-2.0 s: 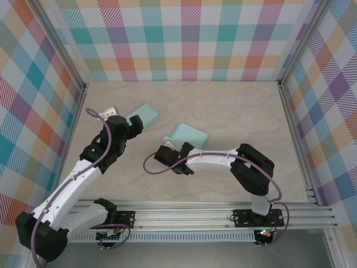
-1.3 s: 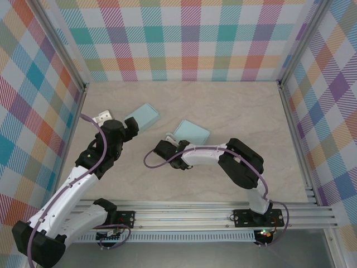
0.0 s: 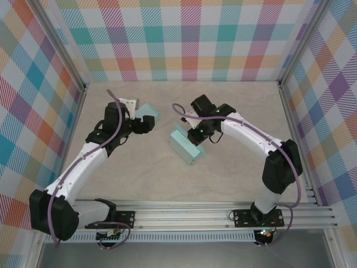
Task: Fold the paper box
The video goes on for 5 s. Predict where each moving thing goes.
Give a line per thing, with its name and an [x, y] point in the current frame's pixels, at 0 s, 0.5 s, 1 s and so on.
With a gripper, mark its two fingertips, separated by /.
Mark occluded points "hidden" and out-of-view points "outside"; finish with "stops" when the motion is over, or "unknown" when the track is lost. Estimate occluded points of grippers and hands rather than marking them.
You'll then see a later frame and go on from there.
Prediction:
light blue paper box: [186, 146] [181, 147] [179, 145] [180, 145] [181, 145] [182, 145] [184, 138] stops
robot's left gripper: [135, 117]/[151, 118] [154, 121]/[165, 128] [159, 114]/[163, 121] [164, 121]/[167, 129] [169, 127]/[169, 128] stops
robot's right gripper: [191, 140]/[191, 140] [186, 139]/[186, 139] [184, 137]/[184, 137] [183, 136]/[183, 136] [185, 137]/[185, 137] [185, 135]/[191, 131] [201, 136]/[211, 132] [201, 131]/[210, 127] [203, 130]/[203, 130] [202, 130]/[202, 130] [200, 127]/[201, 127]

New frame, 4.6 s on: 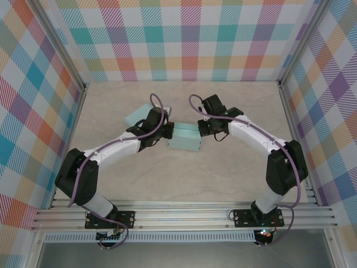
robot's left gripper: [170, 126]/[170, 126] [168, 127]/[168, 127] [168, 127]/[168, 127] [170, 127]/[170, 127] [170, 125]/[170, 125] [170, 124]/[170, 124] [169, 127]/[169, 127] [167, 130]/[168, 130] [160, 137]/[173, 137] [149, 130]/[167, 124] [158, 135]/[169, 130]
robot's right gripper: [202, 129]/[203, 129] [199, 127]/[201, 127] [200, 127]/[200, 127] [201, 125]/[202, 125] [200, 123]/[201, 123] [200, 122]/[200, 122] [200, 127]/[200, 127] [199, 129]/[199, 129] [198, 131]/[198, 131] stops

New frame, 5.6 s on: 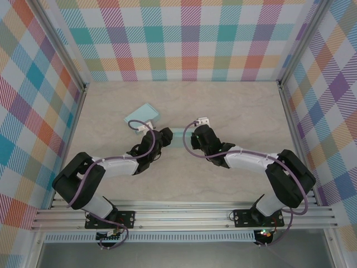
light blue paper box: [182, 138] [182, 138] [182, 137] [182, 137] [182, 137] [183, 137] [183, 139] [182, 140] [182, 140] [183, 134] [186, 121]
robot's left gripper: [163, 134]/[168, 131] [164, 134]/[168, 131] [164, 133]/[168, 132] [165, 134]/[167, 132] [165, 133]/[167, 132] [165, 134]/[166, 133] [158, 136]/[168, 133] [167, 123]/[179, 132] [176, 131]/[183, 144] [177, 133]/[179, 139] [184, 116]/[186, 123]
robot's right gripper: [195, 134]/[197, 133] [191, 139]/[203, 138] [182, 129]/[200, 129] [188, 130]/[199, 131] [197, 130]/[198, 130] [198, 129]/[198, 129] [196, 130]/[201, 132] [199, 124]/[212, 128] [207, 124]/[223, 128] [209, 125]/[226, 129] [217, 123]/[236, 128]

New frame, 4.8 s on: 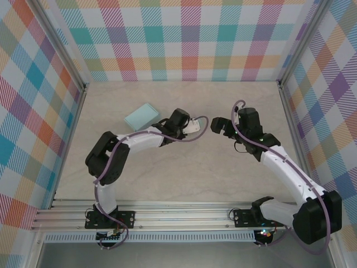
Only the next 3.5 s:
light blue paper box: [186, 126] [187, 114] stops
robot's left gripper: [181, 122]/[182, 129] [184, 115]/[187, 132] [159, 111]/[175, 125] [111, 132]/[132, 132] [112, 136]/[132, 135] [109, 134]/[128, 131] stops
robot's right gripper: [214, 123]/[232, 128] [221, 126]/[240, 131] [229, 129]/[249, 135] [237, 131]/[258, 134] [245, 129]/[265, 132] [239, 131]/[259, 131] [237, 127]/[256, 128] [237, 127]/[256, 128]

